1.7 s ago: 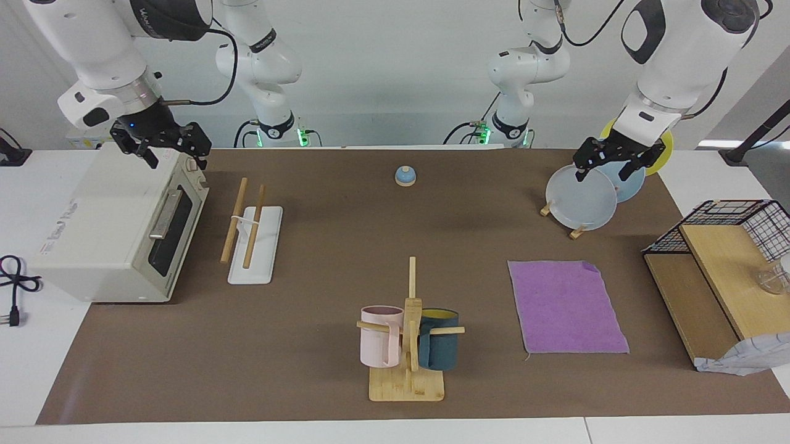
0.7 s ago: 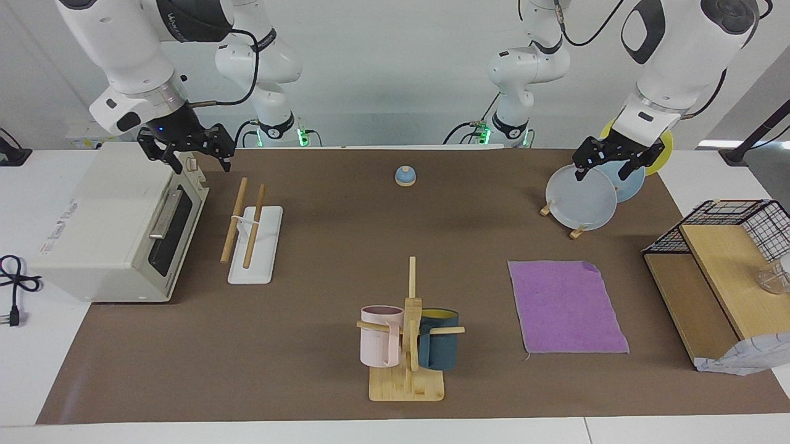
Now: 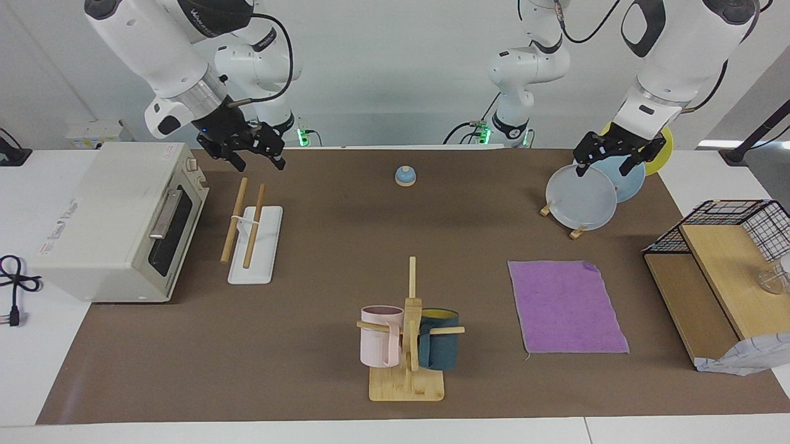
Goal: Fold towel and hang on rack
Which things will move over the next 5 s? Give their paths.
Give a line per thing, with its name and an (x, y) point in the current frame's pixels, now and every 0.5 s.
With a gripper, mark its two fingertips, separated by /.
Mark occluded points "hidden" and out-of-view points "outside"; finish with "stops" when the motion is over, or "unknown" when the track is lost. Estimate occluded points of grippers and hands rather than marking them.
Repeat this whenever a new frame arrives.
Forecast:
purple and gray towel: (567, 306) (567, 306) (567, 306) (567, 306) (567, 306) (562, 306) (548, 307) (530, 301) stops
robot's left gripper: (582, 174)/(621, 172) (588, 221)/(622, 217) (592, 271)/(616, 263) (594, 274)/(610, 268) (595, 273)/(599, 271) (596, 272)/(596, 272) (535, 262)/(535, 262) (504, 263)/(505, 263) (509, 263)/(531, 260) (519, 271)/(547, 269) (524, 274)/(534, 273)
robot's right gripper: (256, 166)/(292, 165) (309, 163)/(337, 166) (357, 175)/(379, 184) (378, 179)/(401, 189) (383, 176)/(405, 187) (401, 177)/(420, 187) stops

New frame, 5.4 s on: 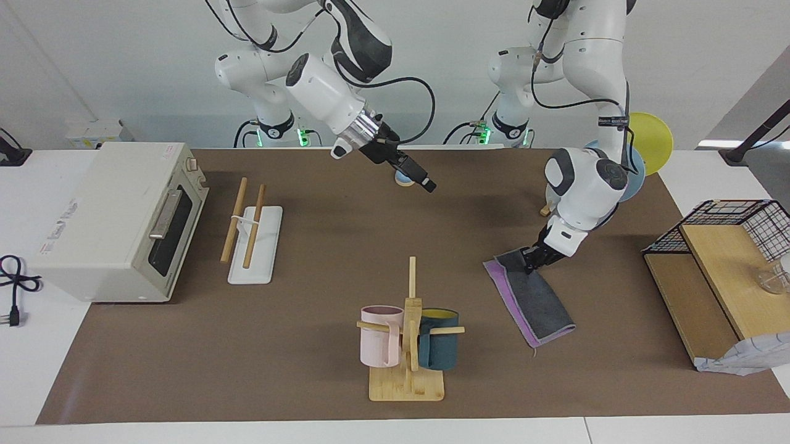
purple and gray towel: (530, 298) (538, 293) (523, 227) (501, 212) (497, 211) (496, 212) (496, 212) (496, 213) (491, 218) (445, 225) (349, 225)
robot's left gripper: (529, 273)/(530, 273) (538, 259)/(539, 259) (534, 219)/(535, 218) (515, 201)/(515, 200) (510, 199)/(510, 198) (508, 199)/(508, 198) (508, 199)/(507, 198) (508, 199)/(507, 197) (512, 204)/(504, 192) (517, 208)/(516, 183) (548, 204)/(576, 194)
robot's right gripper: (416, 178)/(432, 189) (425, 175)/(435, 190) (435, 171)/(444, 186) (468, 151)/(474, 171) (483, 161)/(489, 181) (482, 175)/(488, 194) (482, 188)/(489, 209) (497, 203)/(499, 210) (498, 205)/(499, 206) (456, 216)/(457, 216) (352, 215)/(353, 216)

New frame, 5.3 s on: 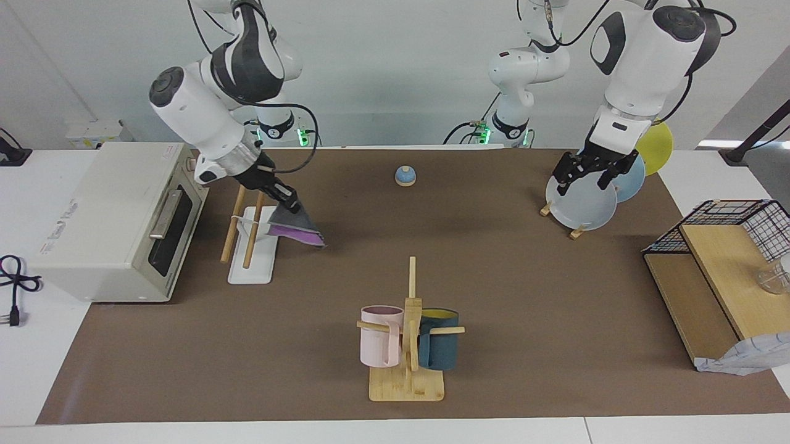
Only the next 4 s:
purple and gray towel: (294, 224) (256, 221) (233, 219) (239, 223) (249, 226) stops
robot's left gripper: (565, 191)/(602, 186) (569, 180)/(609, 177) stops
robot's right gripper: (296, 209)/(296, 209) (240, 200)/(240, 200) (210, 200)/(211, 200) (202, 204)/(209, 204) (174, 198)/(210, 199) (163, 161)/(207, 161) (166, 163)/(213, 162) (163, 168)/(208, 167) (156, 166)/(202, 167)

